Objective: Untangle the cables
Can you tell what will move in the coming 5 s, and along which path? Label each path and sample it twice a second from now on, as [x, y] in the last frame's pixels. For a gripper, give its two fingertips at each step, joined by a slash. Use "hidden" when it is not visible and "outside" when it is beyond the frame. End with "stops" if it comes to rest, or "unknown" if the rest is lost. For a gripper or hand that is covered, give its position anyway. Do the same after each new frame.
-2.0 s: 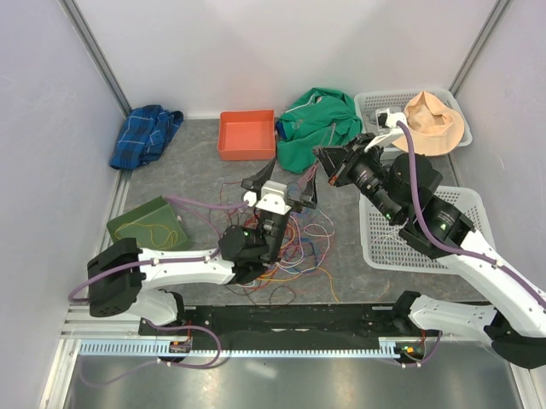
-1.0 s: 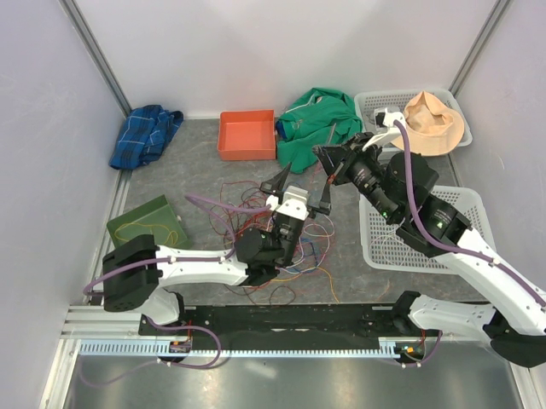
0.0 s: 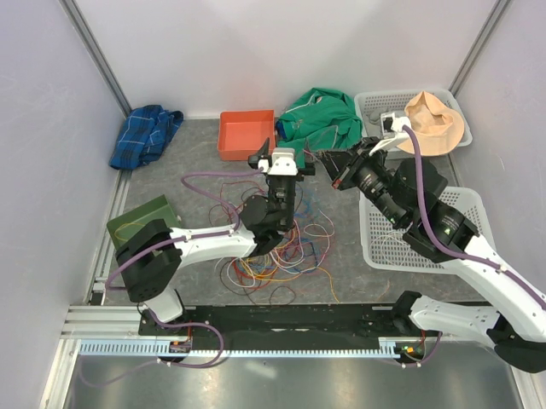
thin pink cable: [309, 159] [320, 152] [373, 140] [386, 132] [299, 120] [288, 99] [264, 73] [272, 70] [275, 70] [282, 72] [286, 97]
robot's left gripper: [270, 137]/[306, 138] [256, 156]/[288, 153] [245, 171]/[275, 166] [234, 183]/[265, 179] [216, 225]/[243, 217] [209, 235]/[236, 227] [206, 242]/[231, 234] [202, 242]/[227, 233] [203, 242]/[228, 232] [205, 234]/[230, 225] [198, 173]/[227, 178]
robot's right gripper: [319, 151]/[319, 151] [338, 134]/[338, 134] [393, 90]/[393, 90] [376, 78]/[376, 78] [310, 68]/[310, 68] [273, 59]/[273, 59] [265, 28]/[265, 28] [262, 36]/[262, 36] [266, 14]/[266, 14] [273, 8]/[273, 8] [272, 54]/[272, 54]

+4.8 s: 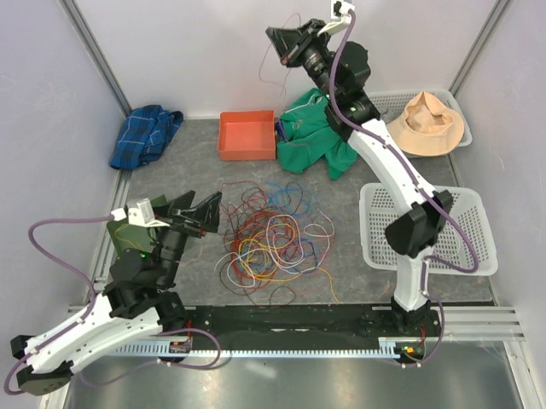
thin pink cable: [280, 78] [298, 136] [296, 137] [293, 138] [291, 139] [270, 119] [241, 77] [248, 78] [251, 101] [254, 116] [256, 116]
robot's left gripper: [195, 190]/[220, 191] [217, 152]/[247, 163] [269, 150]/[299, 168] [277, 135]/[305, 152] [295, 141]/[299, 143] [280, 136]/[280, 136] [248, 72]/[248, 72] [248, 69]/[248, 69] [251, 91]/[254, 90] [230, 104]/[253, 97] [227, 96]/[252, 91]
robot's right gripper: [270, 30]/[270, 30] [291, 100]/[291, 100] [283, 130]/[283, 130] [279, 139]/[279, 139] [276, 138]/[276, 138] [296, 129]/[318, 126] [333, 156]/[359, 157] [323, 205]/[348, 205] [319, 213]/[343, 214] stops

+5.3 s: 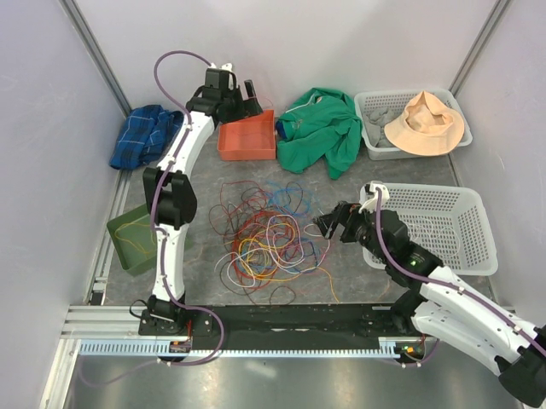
thin pink cable: [257, 118] [255, 120] [253, 122] [253, 122] [253, 122] [253, 122] [253, 123] [252, 130] [250, 132] stops
robot's left gripper: [238, 118]/[261, 112] [235, 136]/[254, 122] [239, 139]/[258, 124] [237, 140]/[258, 127] [241, 143]/[263, 131] [247, 152]/[269, 141] [245, 164]/[268, 154] [244, 153]/[267, 143] [236, 154]/[259, 143] [233, 151]/[256, 139] [248, 198]/[275, 192]
robot's right gripper: [316, 218]/[339, 218] [302, 201]/[327, 202] [278, 134]/[293, 139] [265, 112]/[271, 123] [262, 96]/[261, 107] [258, 94]/[257, 98] [254, 85]/[254, 85] [259, 103]/[261, 107] [255, 112]/[268, 124] [274, 98]/[296, 108] [303, 178]/[330, 184]

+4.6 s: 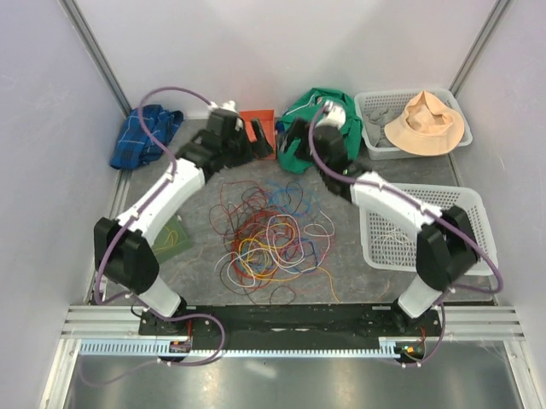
thin red cable: [249, 216] [249, 216] [249, 216] [251, 209] [257, 190] [277, 187] [297, 185] [316, 183] [317, 182] [316, 180] [300, 181]
robot's left gripper: [246, 160]/[272, 152] [238, 208]/[264, 199] [244, 219]/[255, 214] [250, 176]/[250, 176] [270, 150]/[270, 150] [282, 159]/[282, 159] [266, 162]/[284, 162] [236, 184]/[262, 184] [265, 181]/[283, 204] [298, 188]/[311, 214] [315, 200]/[315, 200]
robot's right gripper: [282, 136]/[308, 143] [315, 190]/[342, 195] [332, 203]/[359, 208] [331, 206]/[357, 211] [314, 207]/[334, 201] [270, 217]/[284, 203] [280, 196]/[280, 196] [328, 160]/[328, 160] [320, 159]/[320, 159] [314, 157]/[314, 157] [312, 158]/[315, 158]

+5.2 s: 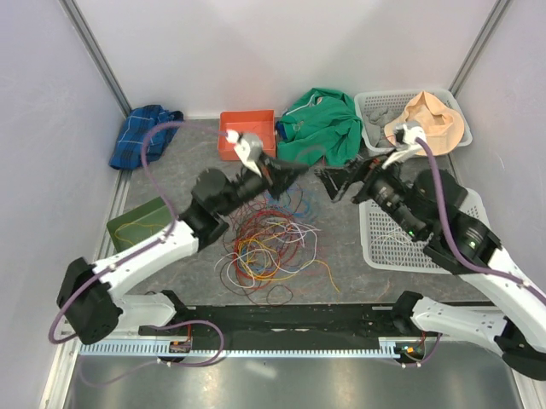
thin red cable: [286, 181] [258, 137] [259, 89] [252, 76] [252, 68] [252, 84] [248, 100] [252, 110] [243, 108] [242, 114] [248, 125]
robot's left gripper: [306, 164]/[306, 164] [262, 79]/[262, 79] [246, 31]/[246, 31] [225, 2]/[225, 2] [240, 45]/[240, 45] [237, 61]/[237, 61] [239, 61]/[239, 61] [256, 88]/[256, 88] [229, 94]/[229, 94] [224, 96]/[224, 96] [241, 114]/[246, 114]
robot's right gripper: [318, 167]/[347, 160] [350, 192]/[378, 190] [335, 211]/[362, 209] [324, 222]/[350, 219] [328, 218]/[354, 215] [330, 214]/[359, 212] [326, 216]/[355, 215] [333, 214]/[361, 213] [335, 215]/[363, 216] stops

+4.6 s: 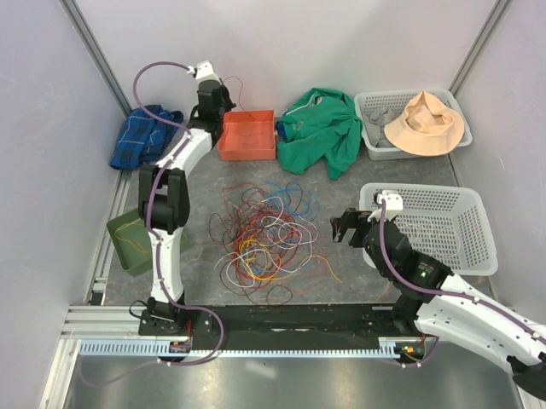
thin red cable: [241, 115] [249, 127] [253, 134] stops
tangle of multicoloured cables: [266, 241] [266, 241] [266, 241] [266, 241] [266, 241] [266, 241] [275, 240] [281, 238] [280, 237] [273, 226] [275, 233]
robot's left gripper: [227, 95]/[227, 95] [237, 118]/[248, 117] [229, 136]/[251, 128] [236, 156]/[261, 146] [254, 225]/[280, 223] [242, 247]/[268, 241] [263, 239]/[263, 239] [275, 217]/[275, 217] [276, 217]/[276, 217] [260, 186]/[260, 186] [266, 197]/[266, 197]
robot's right gripper: [333, 218]/[361, 219] [333, 219]/[361, 219] [333, 220]/[361, 220] [331, 226]/[357, 225] [333, 228]/[359, 227] [332, 230]/[359, 230] [333, 232]/[360, 231] [338, 222]/[364, 220] [311, 216]/[335, 208] [305, 210]/[328, 201] [309, 207]/[331, 198]

